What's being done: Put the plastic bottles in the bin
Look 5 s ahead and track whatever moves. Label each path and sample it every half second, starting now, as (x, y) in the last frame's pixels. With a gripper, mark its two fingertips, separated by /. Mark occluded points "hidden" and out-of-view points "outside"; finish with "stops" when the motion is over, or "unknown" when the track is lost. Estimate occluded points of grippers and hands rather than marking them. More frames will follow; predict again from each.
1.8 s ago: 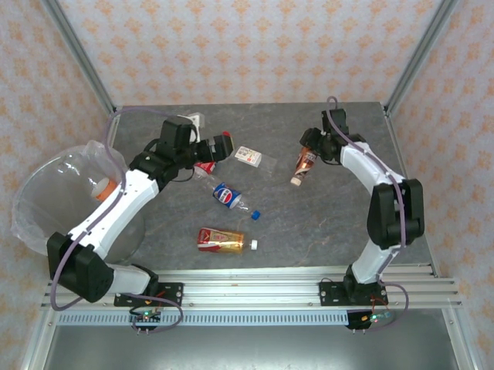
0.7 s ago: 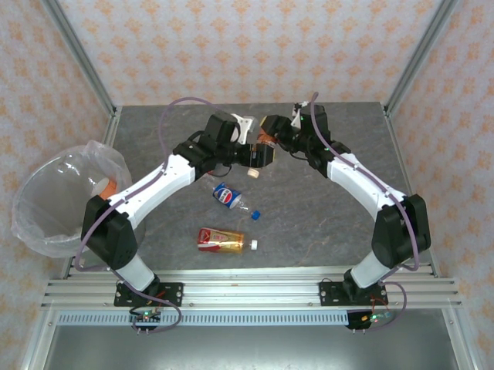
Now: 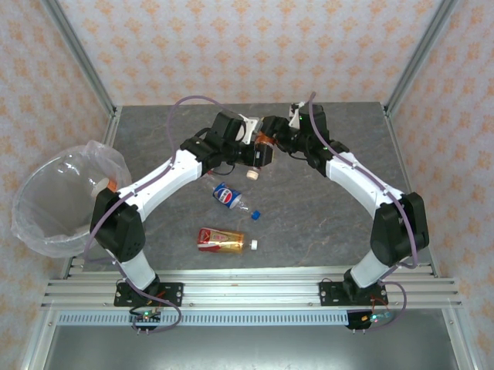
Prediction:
brown coffee bottle: (260, 152) (261, 152) (259, 150) (246, 150) (217, 137) (182, 129) (129, 137) (66, 154) (58, 173) hidden hidden
robot's left gripper: (259, 153)/(271, 155) (259, 153)/(271, 155) (254, 153)/(267, 154) (241, 154)/(254, 155) (212, 139)/(227, 138) (182, 134)/(198, 132) (119, 132)/(138, 126) (58, 164)/(78, 152) (52, 191)/(69, 176) (65, 199)/(87, 175) (77, 190)/(104, 165)
robot's right gripper: (259, 126)/(268, 133) (259, 124)/(269, 134) (265, 118)/(282, 133) (295, 133)/(312, 151) (296, 142)/(316, 156) (294, 137)/(315, 148) (291, 137)/(311, 148) stops

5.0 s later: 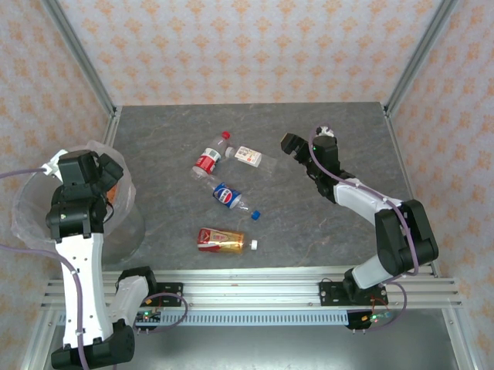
gold and red label bottle: (225, 241) (225, 241) (225, 241) (225, 241) (225, 241) (225, 241) (227, 239) (230, 235) (236, 222) (228, 191) (211, 151)
robot's left gripper: (77, 190)/(104, 165) (124, 156)/(159, 151) (196, 169)/(221, 189) (223, 204)/(230, 233) (223, 218)/(224, 247) (223, 224)/(224, 249) (223, 230)/(224, 249) (227, 226)/(230, 244) (235, 216)/(241, 232) (231, 184)/(244, 197) (200, 146)/(220, 149)
robot's right gripper: (288, 138)/(308, 148) (288, 139)/(309, 148) (286, 164)/(310, 162) (290, 176)/(315, 171) (290, 185)/(313, 177) (290, 184)/(314, 176) (291, 184)/(315, 175) (291, 184)/(315, 175) (290, 180)/(315, 172) (287, 179)/(310, 173) (272, 166)/(294, 158)

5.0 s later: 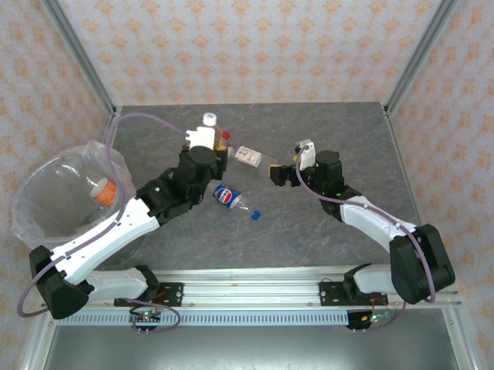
gold and red label bottle: (211, 151) (151, 140) (82, 150) (59, 172) (56, 189) (64, 199) (71, 208) (78, 217) (81, 220) stops
robot's left gripper: (199, 145)/(219, 148) (136, 132)/(159, 128) (65, 148)/(86, 136) (40, 180)/(56, 162) (32, 200)/(48, 176) (35, 196)/(55, 165) (66, 174)/(93, 148) (105, 148)/(136, 132) (139, 140)/(169, 130) (153, 140)/(183, 132) (154, 141)/(184, 133)
robot's right gripper: (272, 166)/(294, 158) (268, 166)/(289, 158) (268, 165)/(289, 156) (268, 165)/(289, 156) (267, 163)/(289, 154) (267, 163)/(289, 154) (266, 162)/(288, 154) (267, 163)/(289, 157) (258, 184)/(280, 179) (243, 211)/(262, 199) (236, 211)/(252, 199)

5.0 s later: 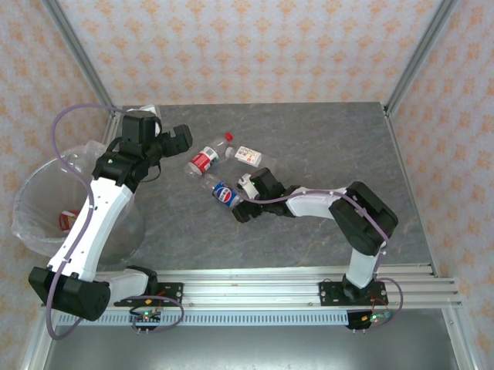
Pepsi bottle with blue cap: (228, 196) (229, 193) (231, 191) (232, 178) (230, 155) (225, 144) (221, 133) (216, 133) (207, 132) (174, 129) (141, 127)
robot's left gripper: (154, 141)/(184, 133) (155, 144)/(185, 136) (155, 145)/(185, 137) (165, 144)/(193, 136) (193, 142)/(216, 138) (216, 140)/(236, 138) (222, 133)/(238, 134) (222, 133)/(233, 134) (212, 134)/(223, 134) (186, 133)/(200, 132) (147, 126)/(164, 123)
robot's right gripper: (236, 211)/(252, 199) (240, 210)/(252, 198) (246, 212)/(254, 202) (242, 197)/(252, 189) (233, 176)/(243, 171) (224, 165)/(233, 161) (220, 165)/(228, 161) (219, 164)/(227, 160) (216, 168)/(230, 159) (235, 154)/(260, 150) (249, 150)/(274, 153)

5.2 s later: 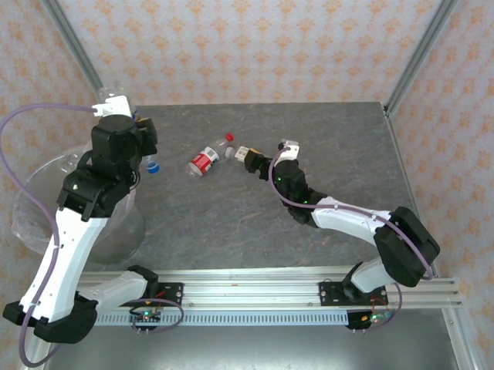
Pepsi bottle with blue cap: (128, 126) (85, 135) (68, 155) hidden (81, 177) hidden hidden hidden (105, 186) stops
robot's left gripper: (125, 125)/(144, 121) (72, 137)/(94, 130) (58, 163)/(78, 153) (70, 176)/(99, 161) (71, 175)/(106, 155) (108, 152)/(141, 138) (147, 137)/(179, 132) (174, 138)/(204, 139) (193, 143)/(218, 150) (201, 148)/(222, 158) (200, 153)/(217, 161)
robot's right gripper: (252, 150)/(277, 154) (257, 147)/(280, 153) (256, 151)/(279, 157) (252, 153)/(276, 157) (248, 154)/(272, 159) (250, 155)/(273, 160) (261, 153)/(284, 161) (286, 158)/(308, 170) (292, 163)/(314, 175) (295, 164)/(317, 177) (295, 165)/(318, 177)

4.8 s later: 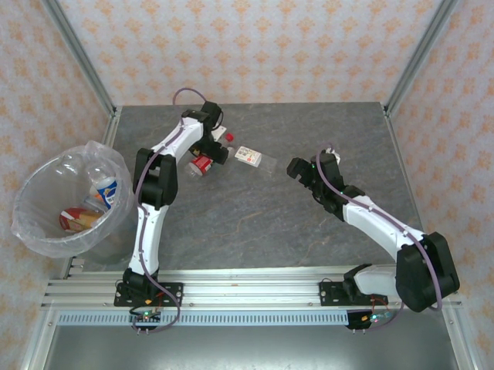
clear bottle with red label and cap: (208, 157) (208, 156) (209, 154) (205, 142) (200, 130) (189, 121) (157, 118) (107, 125) (61, 141) (57, 161) (53, 181)
robot's left gripper: (200, 152)/(219, 161) (201, 156)/(216, 163) (204, 156)/(215, 161) (205, 144)/(217, 147) (204, 129)/(217, 132) (184, 120)/(200, 122) (150, 114)/(169, 115) (91, 118)/(112, 117) (38, 155)/(56, 147) (11, 190)/(23, 174) (11, 193)/(29, 169)
robot's right gripper: (295, 165)/(317, 177) (296, 165)/(318, 177) (296, 165)/(318, 177) (296, 167)/(318, 179) (294, 166)/(316, 178) (291, 161)/(312, 173) (288, 162)/(308, 174) (285, 157)/(305, 170) (282, 153)/(302, 166) (279, 150)/(298, 162) (278, 150)/(298, 162)

